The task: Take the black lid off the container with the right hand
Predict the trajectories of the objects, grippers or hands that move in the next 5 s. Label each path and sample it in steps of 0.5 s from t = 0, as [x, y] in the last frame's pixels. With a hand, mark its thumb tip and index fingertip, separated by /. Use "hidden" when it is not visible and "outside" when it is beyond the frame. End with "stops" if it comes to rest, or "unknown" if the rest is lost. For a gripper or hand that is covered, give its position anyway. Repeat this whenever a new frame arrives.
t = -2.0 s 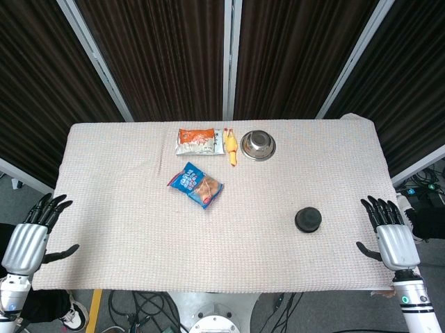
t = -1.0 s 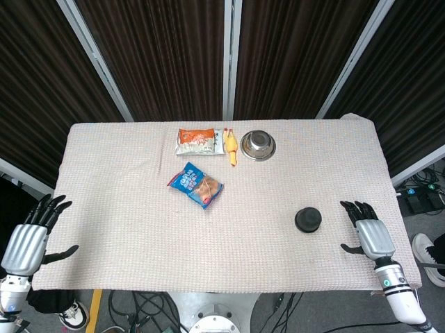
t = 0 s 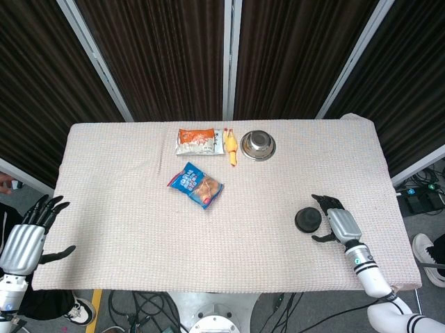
black dice cup lid: [309, 219] [309, 219] [309, 219] [309, 219] [309, 218] [310, 214] [311, 206] [310, 207] [307, 208] [312, 209] [299, 210]
black dice cup base: [307, 221] [307, 221] [307, 221] [307, 221] [308, 220] [309, 215] [309, 207] [308, 209] [305, 209] [311, 211] [298, 211]
right robot hand: [312, 237]/[312, 195] [309, 235]/[309, 194] [306, 235]/[305, 195] [304, 234]/[305, 194] [304, 232]/[305, 194] [305, 228]/[305, 196] [305, 220]/[305, 192] [305, 223]/[302, 193] [301, 225]/[301, 190] [307, 225]/[305, 194] [296, 226]/[293, 197]

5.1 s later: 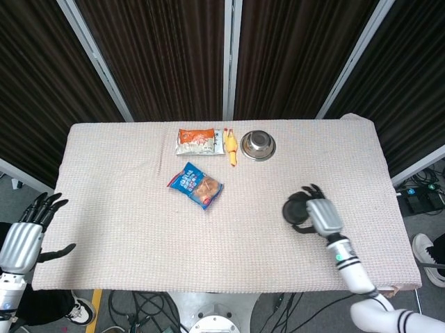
black dice cup lid: [296, 210] [329, 199] [281, 203] [259, 216] [305, 206] [300, 214] [300, 218] [300, 218] [301, 217] [318, 207] [338, 211]
black dice cup base: [295, 212] [327, 201] [280, 205] [259, 218] [303, 207] [299, 215] [299, 219] stops
right robot hand: [293, 226]/[290, 197] [324, 214]/[325, 185] [278, 219]/[274, 189] [258, 231]/[251, 203] [300, 221]/[298, 193] [296, 226]/[293, 200] [298, 233]/[292, 198] [301, 232]/[297, 194] [301, 229]/[298, 191] [317, 219]/[319, 180] [336, 223]/[340, 183]

